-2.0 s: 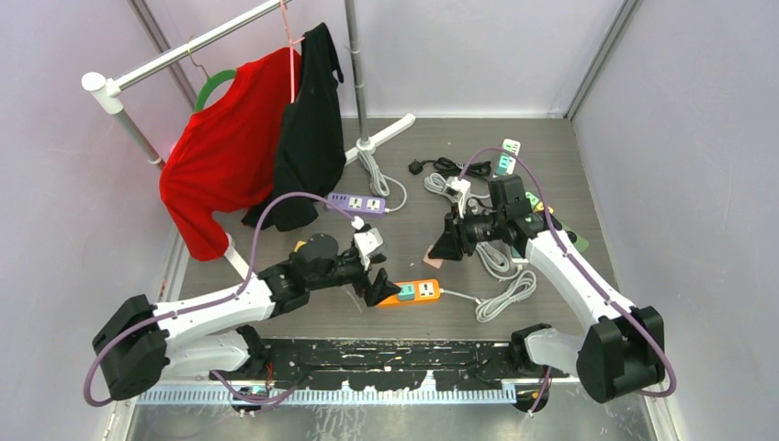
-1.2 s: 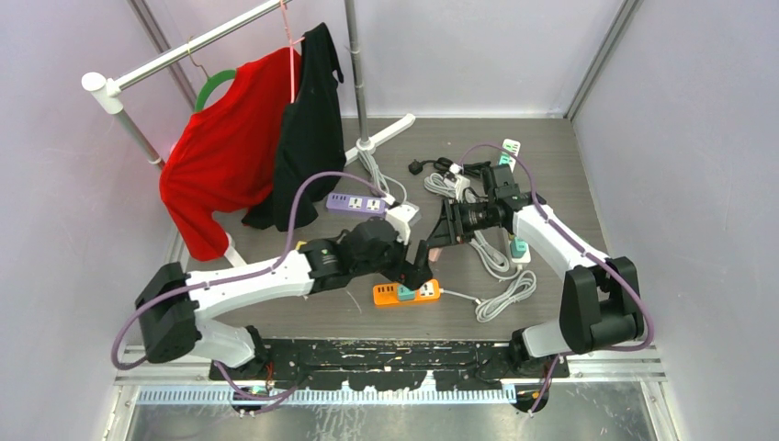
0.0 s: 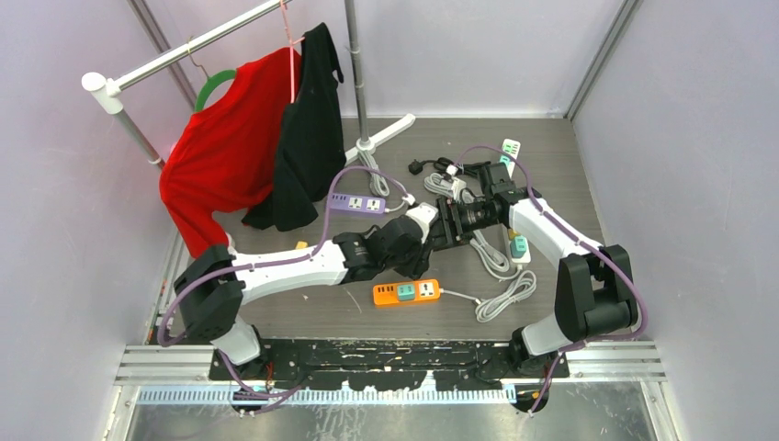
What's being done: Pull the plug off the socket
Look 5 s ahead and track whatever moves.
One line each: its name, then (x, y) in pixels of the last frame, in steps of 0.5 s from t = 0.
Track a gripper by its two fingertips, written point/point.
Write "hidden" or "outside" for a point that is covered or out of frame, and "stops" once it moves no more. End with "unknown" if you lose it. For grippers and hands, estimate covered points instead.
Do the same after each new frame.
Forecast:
robot's left gripper: (414, 258)/(426, 266) (365, 263)/(378, 269) (326, 266)/(340, 269) (314, 269)/(329, 271) (309, 268)/(323, 268) (307, 267)/(324, 268) (307, 267)/(330, 267) (325, 270)/(351, 275) (351, 273)/(371, 286) (364, 277)/(380, 296) (371, 276)/(382, 310)
robot's right gripper: (420, 248)/(432, 248) (422, 248)/(435, 247) (423, 248)/(436, 246) (424, 248)/(437, 246) (424, 248)/(437, 246) (424, 249)/(438, 247) (425, 250)/(438, 247) (425, 250)/(438, 246) (425, 249)/(437, 244) (418, 269)/(426, 253) (420, 305)/(417, 272)

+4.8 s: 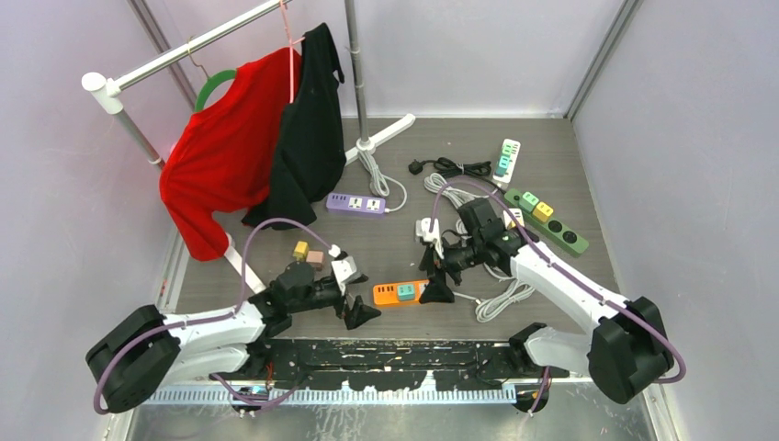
teal plug adapter: (405, 292) (405, 292) (409, 289) (411, 291) (414, 293) (417, 293) (417, 289) (421, 285) (423, 279) (421, 266) (423, 263)
robot's left gripper: (368, 279)/(381, 311) (382, 278)/(390, 308) (391, 285)/(395, 302) (394, 287)/(398, 305) (395, 288)/(399, 305) (397, 291)/(400, 308) (397, 289)/(400, 306) (397, 290)/(401, 308) (393, 283)/(403, 306) (378, 267)/(399, 288) (386, 261)/(421, 272)
robot's right gripper: (419, 299)/(419, 269) (416, 308)/(410, 275) (410, 299)/(407, 279) (415, 298)/(412, 287) (415, 293)/(415, 283) (414, 301)/(412, 290) (421, 297)/(419, 287) (418, 293)/(416, 283) (424, 279)/(423, 270) (422, 261)/(426, 258) (421, 261)/(426, 260)

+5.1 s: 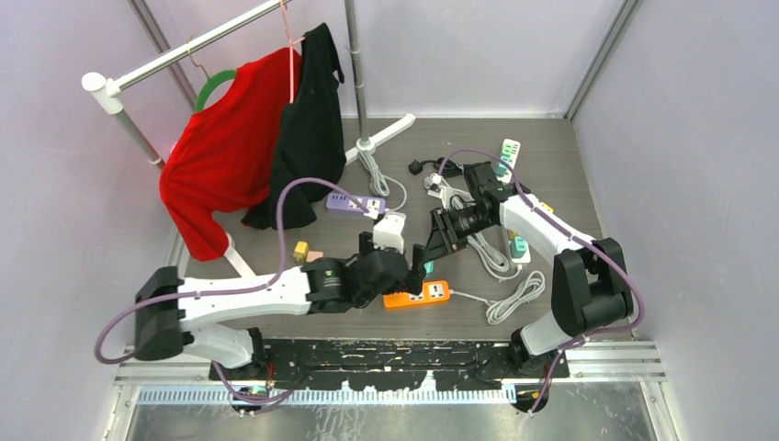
teal plug adapter: (424, 263) hidden hidden hidden hidden hidden hidden hidden (279, 259) stops
robot's left gripper: (390, 261)/(425, 271) (402, 263)/(434, 271) (411, 265)/(435, 273) (418, 266)/(433, 271) (396, 266)/(411, 271) (345, 256)/(360, 258) (289, 254)/(304, 250) (268, 262)/(281, 254) (272, 267)/(285, 260) (267, 269)/(290, 256) (266, 272)/(295, 254)

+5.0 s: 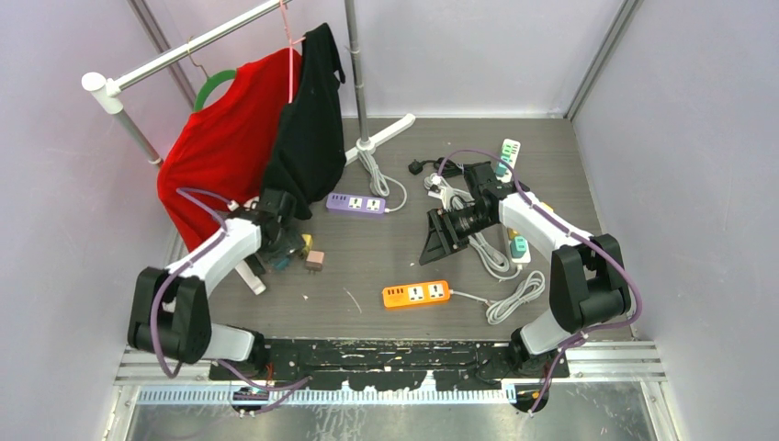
orange power strip: (416, 295) (416, 295) (416, 295) (416, 295) (416, 295) (416, 295) (419, 286) (410, 238) (389, 165) (381, 143) (387, 165)
robot's left gripper: (265, 271)/(295, 252) (273, 278)/(304, 259) (302, 257)/(324, 247) (306, 237)/(329, 244) (303, 244)/(327, 254) (296, 275)/(318, 261) (313, 293)/(330, 278) (322, 287)/(335, 284) (311, 251)/(328, 268) (309, 246)/(331, 266) (309, 245)/(331, 265)
robot's right gripper: (420, 262)/(431, 259) (421, 263)/(432, 258) (427, 270)/(435, 255) (432, 289)/(429, 256) (428, 310)/(422, 275) (424, 309)/(418, 280) (425, 305)/(420, 286) (422, 259)/(423, 239) (380, 162)/(394, 152) (371, 152)/(387, 158) (373, 160)/(399, 167)

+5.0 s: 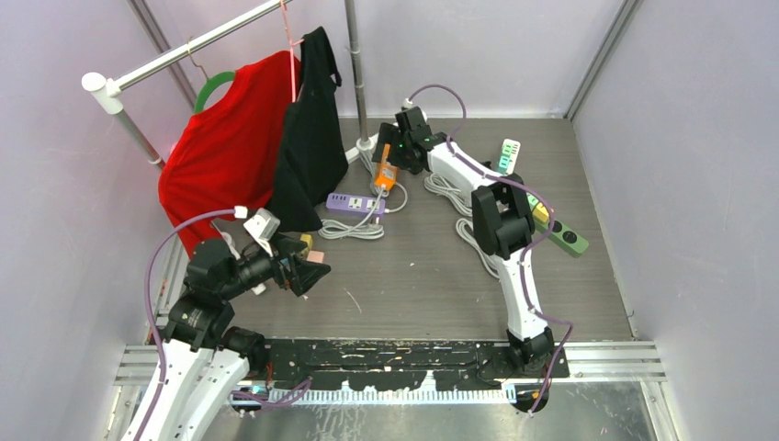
white power strip with yellow and teal plugs: hidden (516, 236) (516, 236) (516, 236) (515, 236) (505, 231) (486, 207) (465, 161) (427, 228) (416, 286) (415, 290)
robot's right gripper: (373, 160)/(399, 166) (414, 164)/(436, 157) (489, 185)/(517, 181) (498, 223)/(528, 221) (498, 234)/(524, 230) (495, 235)/(513, 233) (475, 217)/(487, 211) (458, 174)/(465, 153) (424, 260)/(415, 240) (417, 302)/(407, 286) (423, 299)/(412, 268)

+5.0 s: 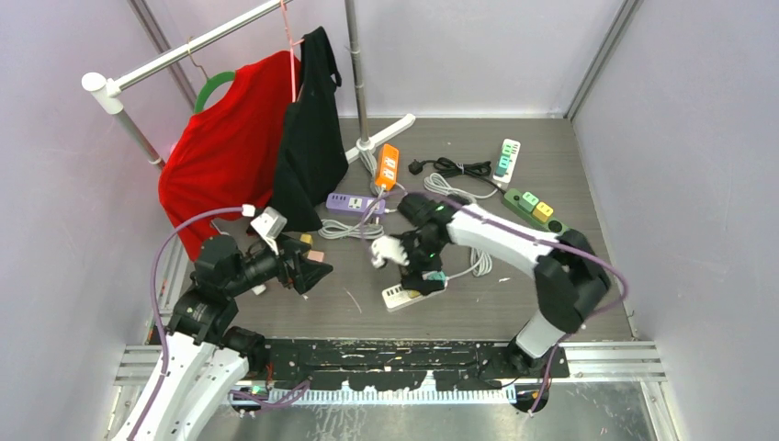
robot's left gripper: (313, 247)/(333, 266) (350, 277)/(365, 302) (363, 291)/(378, 327) (370, 291)/(385, 324) (396, 295)/(405, 312) stops
robot's right gripper: (424, 294)/(415, 262) (442, 280)/(440, 244) (442, 281)/(439, 247) (444, 285)/(439, 251) (443, 293)/(436, 259) (429, 297)/(422, 264) (426, 297)/(422, 287) (427, 295)/(424, 285) (427, 296)/(424, 285) (425, 297)/(421, 287) (425, 302)/(420, 292)

